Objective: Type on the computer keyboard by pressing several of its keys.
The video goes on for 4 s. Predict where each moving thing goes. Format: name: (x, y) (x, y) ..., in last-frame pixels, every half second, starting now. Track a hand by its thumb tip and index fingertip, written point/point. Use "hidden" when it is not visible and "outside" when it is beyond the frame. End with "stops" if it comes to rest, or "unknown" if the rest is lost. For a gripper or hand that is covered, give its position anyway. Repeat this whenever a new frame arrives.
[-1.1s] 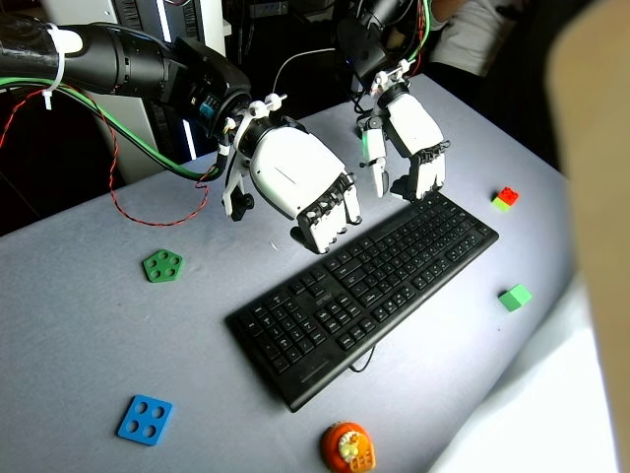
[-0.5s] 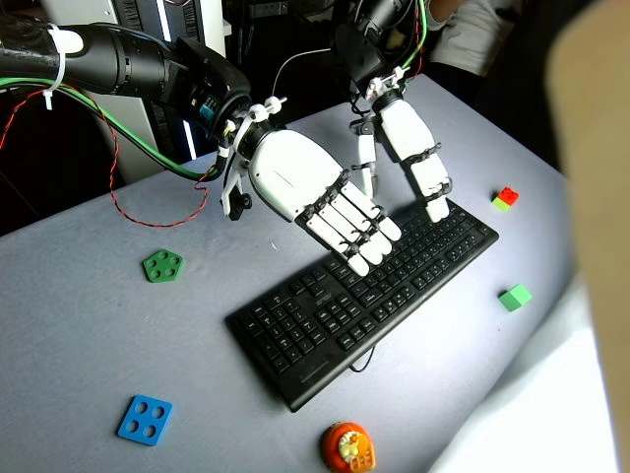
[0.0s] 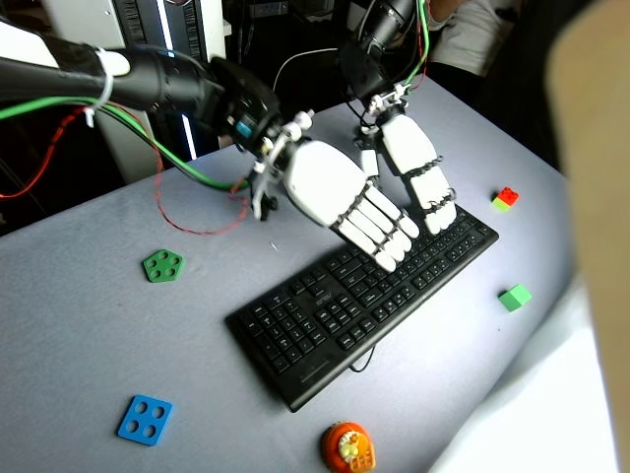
left white robot hand: (346, 222)/(415, 235) (352, 226)/(417, 240) (358, 230)/(418, 245) (364, 235)/(419, 250) (364, 235)/(413, 250) (359, 233)/(415, 252) (360, 225)/(426, 244) (353, 221)/(421, 241) (353, 222)/(422, 241)
right white robot hand: (374, 204)/(433, 232) (378, 204)/(435, 234) (381, 205)/(437, 236) (385, 205)/(439, 237) (388, 208)/(429, 239) (392, 207)/(449, 236) (388, 210)/(443, 246) (393, 216)/(446, 254) (396, 215)/(451, 251)

